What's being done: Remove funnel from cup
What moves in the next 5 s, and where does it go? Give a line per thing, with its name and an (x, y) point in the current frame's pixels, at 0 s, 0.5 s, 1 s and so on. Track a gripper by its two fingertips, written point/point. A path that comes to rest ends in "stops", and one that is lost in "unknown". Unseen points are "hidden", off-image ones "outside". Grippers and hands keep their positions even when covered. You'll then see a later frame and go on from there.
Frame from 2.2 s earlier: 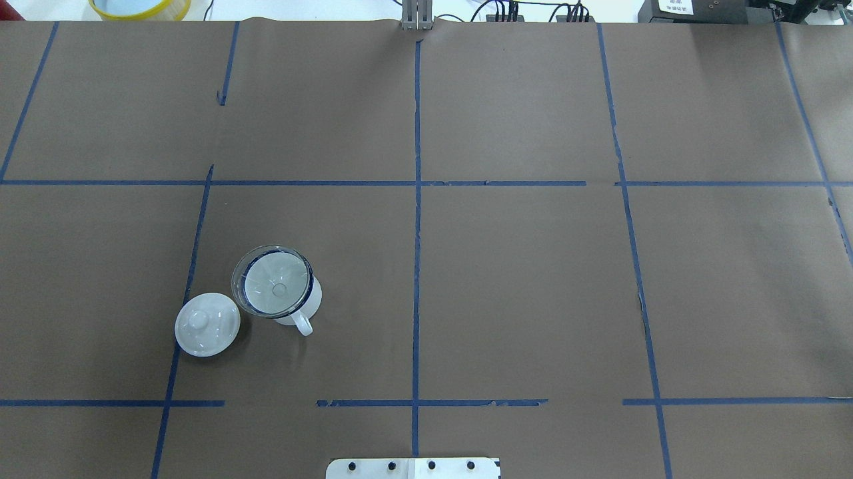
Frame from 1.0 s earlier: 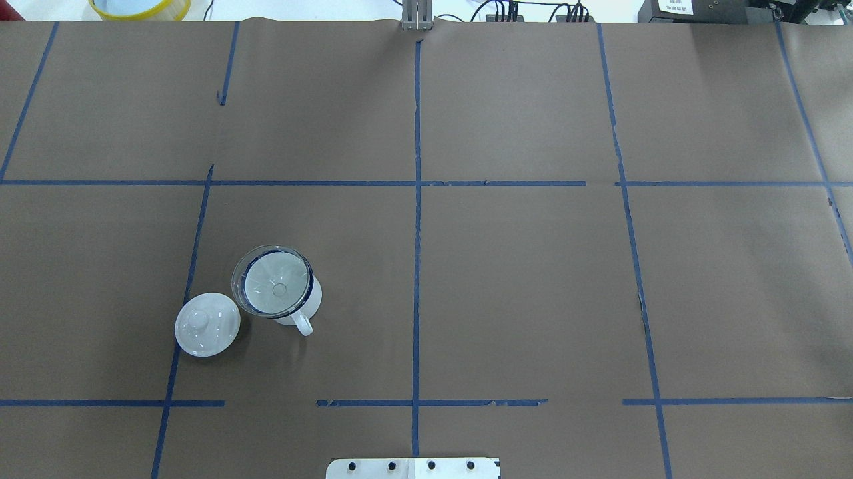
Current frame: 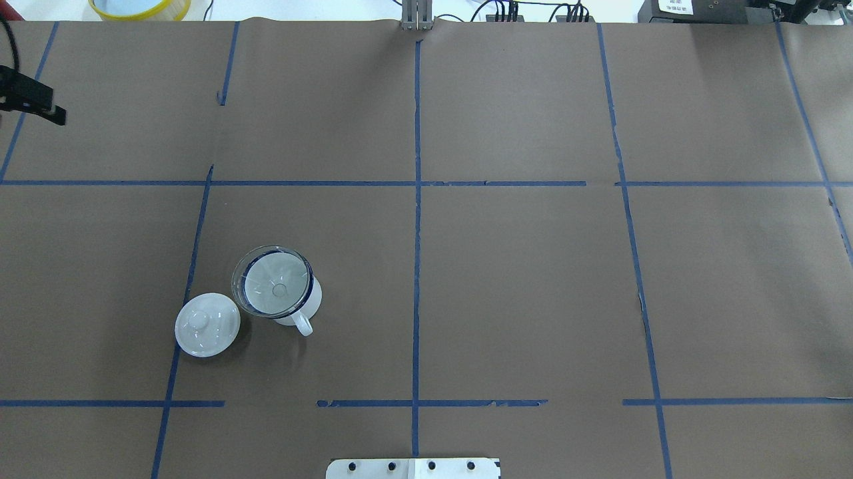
clear funnel: (273, 282) (273, 282) (273, 282) (273, 282) (273, 282) (261, 282) (225, 208) (220, 108) (247, 105) (274, 103) (285, 106)
robot's left gripper: (5, 124)/(65, 121) (176, 184)/(237, 171) (266, 242)/(322, 228) (287, 272)/(335, 261) (298, 282)/(325, 276) (301, 281)/(304, 280) (255, 190)/(258, 189) (244, 63)/(245, 60) (260, 30)/(261, 27) (284, 72)/(285, 70) (285, 81)/(293, 64)

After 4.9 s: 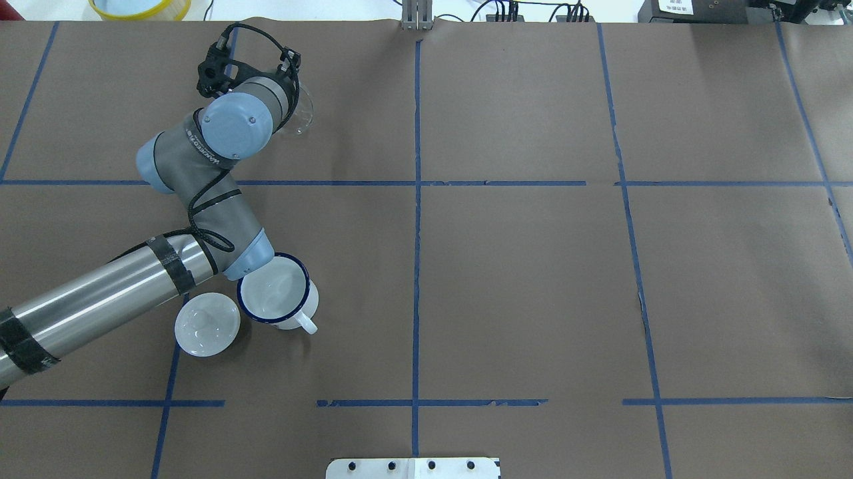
white lid with knob: (208, 325) (208, 325) (208, 325) (208, 325) (208, 325) (208, 325) (208, 325) (208, 325) (201, 325) (188, 326) (174, 327)
robot's left gripper: (286, 79)/(290, 70) (264, 92)/(294, 56) (163, 135)/(218, 116) (81, 215)/(143, 208) (128, 281)/(184, 280) (160, 306)/(211, 305) (174, 318)/(219, 319) (183, 323)/(216, 323) (188, 323)/(214, 324) (191, 319)/(211, 320) (156, 326)/(176, 326)

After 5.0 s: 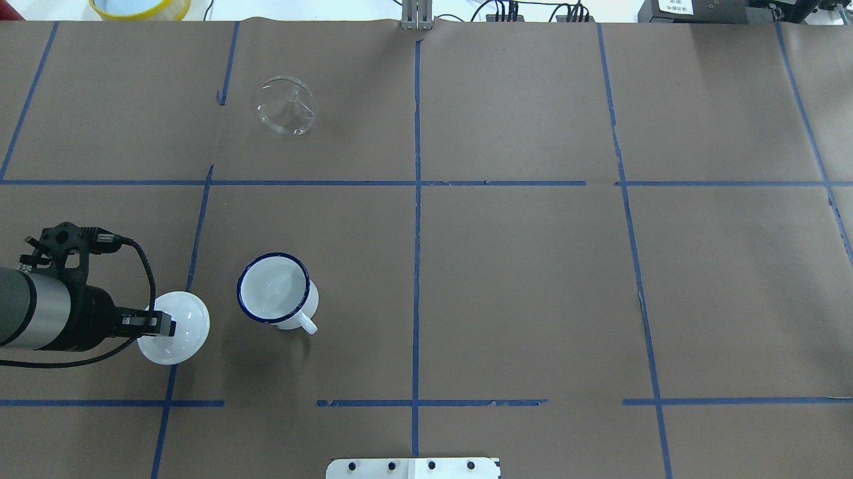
white lid with knob: (173, 327) (224, 307) (262, 290) (266, 282) (271, 279) (270, 279) (268, 280) (268, 282) stops
robot's left gripper: (155, 326)/(176, 326) (203, 306)/(226, 306) (246, 287)/(269, 287) (249, 278)/(272, 277) (254, 276)/(276, 275) (253, 275)/(275, 275) (251, 277)/(273, 276) (252, 279)/(274, 279) stops

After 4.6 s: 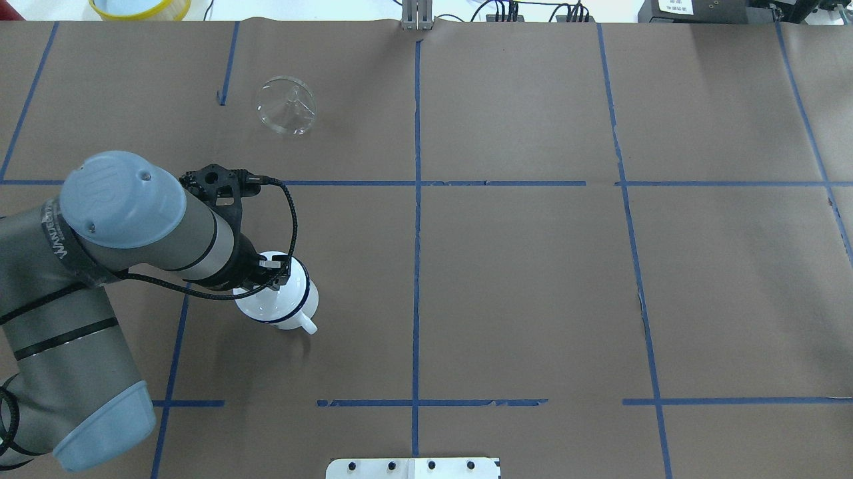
robot's left gripper: (254, 283)/(276, 283) (254, 285)/(276, 284) (254, 285)/(276, 285) (250, 287)/(281, 286) (218, 262)/(276, 264) (68, 164)/(129, 172) outside outside outside outside outside

